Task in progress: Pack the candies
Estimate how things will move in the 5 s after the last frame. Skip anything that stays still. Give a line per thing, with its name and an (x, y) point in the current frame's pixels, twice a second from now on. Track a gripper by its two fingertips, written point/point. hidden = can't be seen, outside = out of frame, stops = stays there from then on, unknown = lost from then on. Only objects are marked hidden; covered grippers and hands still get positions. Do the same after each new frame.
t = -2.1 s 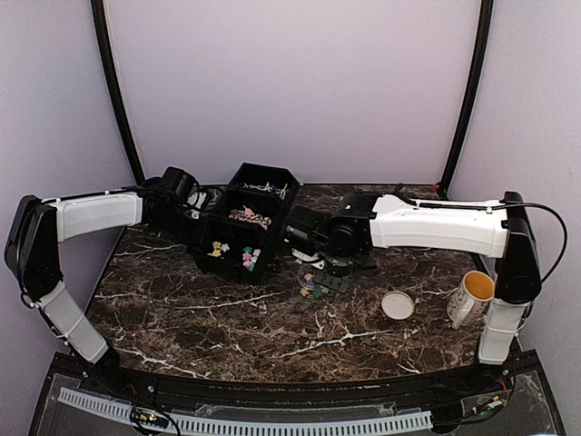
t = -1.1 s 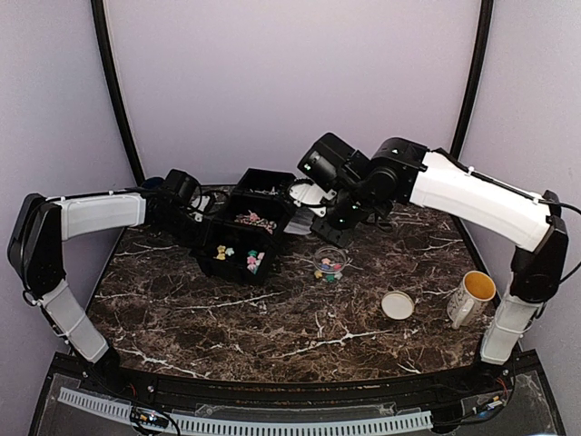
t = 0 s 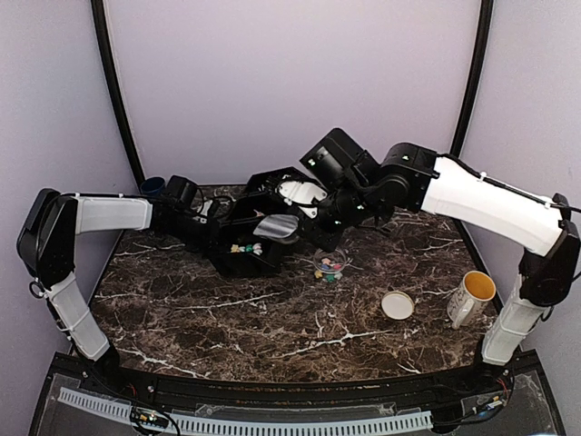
black three-compartment candy bin: (258, 225) (259, 237) (263, 245) (264, 245) (266, 244) (265, 242) stops
metal scoop: (288, 230) (284, 254) (271, 267) (255, 268) (259, 266) (269, 265) (278, 261) (293, 246) (321, 232) (338, 241) (349, 258)
robot's right gripper: (300, 232)/(302, 230) (299, 259)/(300, 257) (282, 270)/(283, 267) (265, 273)/(267, 271) (265, 274)/(266, 272) (277, 273)/(279, 271) (287, 268)/(288, 266) (302, 258)/(304, 256) (326, 247)/(329, 245) (357, 250)/(359, 248) (361, 265)/(363, 263)

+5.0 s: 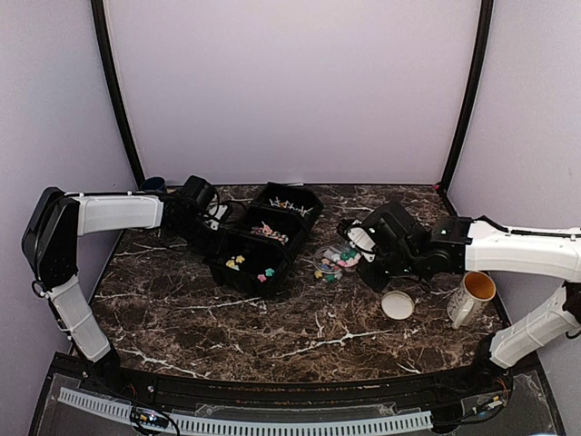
black three-compartment candy bin: (264, 240) (264, 240) (264, 240) (264, 240) (263, 243) (261, 250) stops
metal scoop: (350, 260) (348, 262) (346, 264) (350, 257) (349, 242) (348, 233) (351, 229) (350, 227) stops
robot's left gripper: (228, 254)/(230, 254) (228, 254)/(230, 254) (228, 254)/(230, 254) (227, 253)/(229, 254) (225, 255)/(227, 256) (225, 265)/(228, 265) (219, 266)/(227, 267) (212, 239)/(235, 242) (226, 229)/(253, 233) (229, 237)/(247, 239) (232, 235)/(243, 237)
robot's right gripper: (361, 265)/(363, 263) (363, 272)/(365, 270) (363, 270)/(365, 268) (367, 264)/(369, 262) (362, 245)/(365, 243) (360, 239)/(362, 237) stops

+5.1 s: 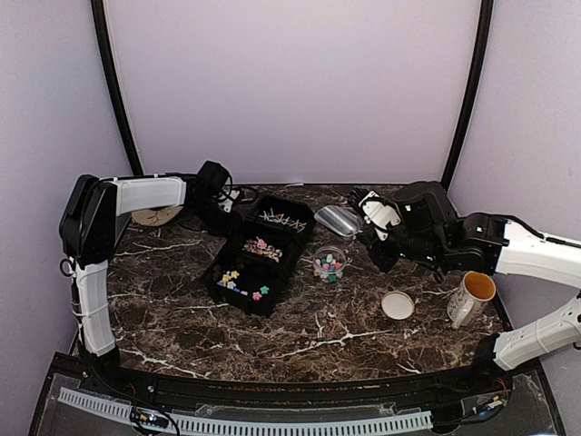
black three-compartment candy bin: (260, 254) (258, 254) (256, 256) (258, 260) (260, 250) (256, 251) (251, 255) (251, 263) (251, 271) (248, 274) (246, 275)
metal scoop: (348, 224) (343, 226) (337, 223) (335, 209) (332, 210) (326, 214) (321, 220) (314, 234) (307, 249) (294, 264) (279, 270)
robot's left gripper: (232, 236)/(243, 238) (237, 243)/(241, 243) (238, 245)/(241, 245) (247, 264)/(248, 263) (252, 255)/(253, 254) (247, 254)/(248, 253) (242, 266)/(243, 264) (235, 258)/(237, 257) (233, 264)/(235, 264) stops
robot's right gripper: (360, 236)/(362, 234) (355, 238)/(357, 236) (348, 233)/(350, 231) (349, 219)/(351, 217) (346, 221)/(348, 219) (341, 225)/(343, 223) (338, 225)/(340, 222) (332, 227)/(334, 225) (319, 251)/(321, 249) (305, 268)/(307, 265) (289, 272)/(290, 269)

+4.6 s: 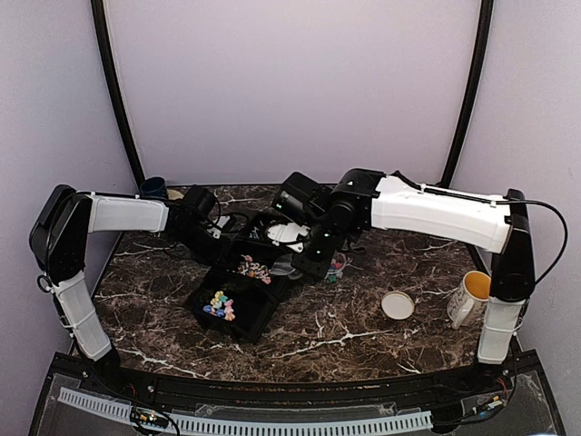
black three-compartment candy bin: (248, 274) (246, 275) (243, 275) (239, 272) (238, 269) stops
metal scoop: (292, 266) (277, 271) (259, 271) (247, 266) (245, 263) (249, 260) (255, 259) (262, 259) (274, 249) (309, 235) (339, 238)
robot's left gripper: (232, 265)/(234, 265) (232, 265)/(234, 266) (228, 267)/(230, 267) (221, 264)/(223, 264) (218, 255)/(220, 255) stops
robot's right gripper: (303, 267)/(305, 265) (287, 272)/(288, 269) (270, 273)/(271, 270) (264, 273)/(265, 271) (255, 269)/(256, 267) (260, 269)/(261, 267) (264, 268)/(266, 266) (271, 269)/(273, 267) (284, 260)/(286, 258) (313, 240)/(315, 238) (354, 249)/(356, 247)

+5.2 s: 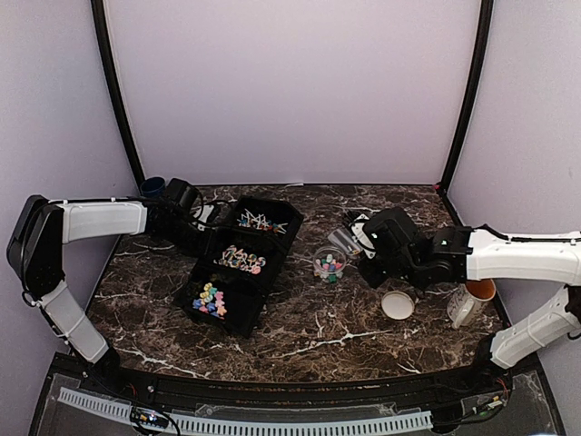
black three-compartment candy bin: (240, 265) (240, 265) (240, 265) (240, 265) (241, 265) (242, 266) (243, 270) (243, 275) (240, 280) (237, 279) (234, 274)
metal scoop: (351, 247) (352, 261) (346, 263) (343, 262) (338, 258) (318, 250) (292, 250) (279, 270) (265, 278) (257, 279) (249, 272)
robot's left gripper: (219, 254)/(221, 254) (219, 254)/(222, 254) (220, 254)/(222, 254) (220, 254)/(222, 254) (220, 254)/(222, 255) (224, 252)/(226, 252) (225, 256)/(227, 257) (228, 259)/(230, 260) (226, 266)/(228, 266) (222, 266)/(224, 267) (216, 259)/(218, 260)
robot's right gripper: (362, 255)/(365, 253) (365, 266)/(367, 263) (360, 265)/(362, 263) (361, 265)/(363, 262) (360, 265)/(362, 262) (337, 249)/(338, 246) (303, 258)/(304, 255) (292, 273)/(293, 270) (278, 283)/(279, 280) (272, 285)/(273, 282) (259, 272)/(260, 270)

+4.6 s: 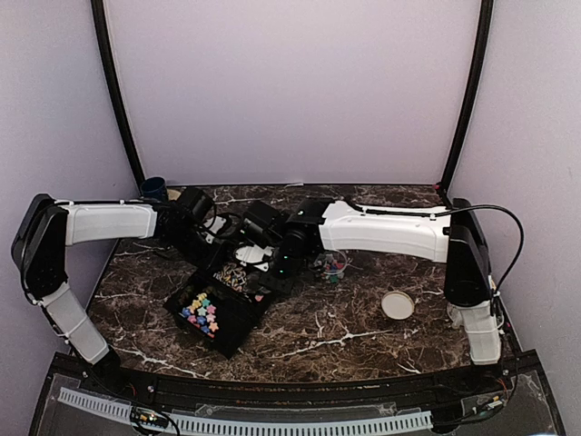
black three-compartment candy bin: (236, 279) (234, 274) (233, 270) (235, 269) (237, 269) (238, 268) (238, 267) (237, 265) (236, 264) stops
metal scoop: (256, 279) (248, 270) (245, 265) (249, 264) (254, 263) (259, 263) (269, 257) (282, 249) (295, 241) (324, 238) (348, 247)
robot's left gripper: (220, 266)/(222, 266) (217, 257)/(219, 258) (216, 256)/(218, 257) (216, 255)/(218, 255) (216, 255)/(219, 255) (216, 255)/(219, 255) (218, 255)/(220, 255) (214, 253)/(216, 253) stops
robot's right gripper: (271, 285)/(272, 282) (257, 270)/(259, 268) (258, 277)/(260, 274) (259, 274)/(261, 272) (263, 272)/(265, 270) (268, 274)/(270, 272) (276, 268)/(278, 266) (284, 275)/(286, 273) (296, 260)/(298, 258) (339, 243)/(342, 241) (363, 259)/(365, 257)

